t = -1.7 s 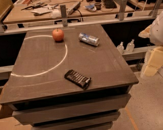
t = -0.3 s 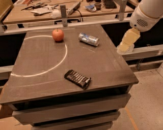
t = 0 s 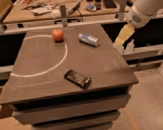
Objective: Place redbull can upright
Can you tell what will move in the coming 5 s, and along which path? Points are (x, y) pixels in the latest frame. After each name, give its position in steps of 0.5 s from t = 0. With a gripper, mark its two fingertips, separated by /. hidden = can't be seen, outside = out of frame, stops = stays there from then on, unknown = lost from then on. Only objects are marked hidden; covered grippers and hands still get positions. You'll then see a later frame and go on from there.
silver and blue Red Bull can: (89, 39) (89, 39) (89, 39) (89, 39) (89, 39) (89, 39) (89, 39) (89, 39) (89, 37) (88, 34) (87, 31)
robot gripper with yellow fingers: (115, 46)/(129, 21) (111, 43)/(125, 20) (105, 42)/(119, 20) (98, 42)/(112, 21) (91, 41)/(102, 22) (86, 43)/(97, 24) (81, 44)/(91, 26) (78, 45)/(88, 30) (78, 42)/(86, 29) (77, 38)/(84, 27) (77, 33)/(82, 25)

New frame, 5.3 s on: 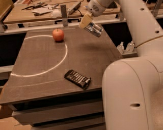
silver and blue Red Bull can: (92, 28) (99, 29) (104, 34) (104, 39) (101, 42) (99, 42) (94, 41) (88, 42) (84, 44) (83, 47) (83, 49)
robot gripper with yellow fingers: (81, 27)/(86, 20) (89, 26)/(92, 19) (97, 30)/(100, 23) (97, 34)/(100, 27) (95, 37)/(97, 31) (92, 37)/(95, 31) (88, 36)/(91, 30) (83, 37)/(86, 31) (79, 39)/(82, 32) (78, 42)/(82, 35) (78, 44)/(81, 37)

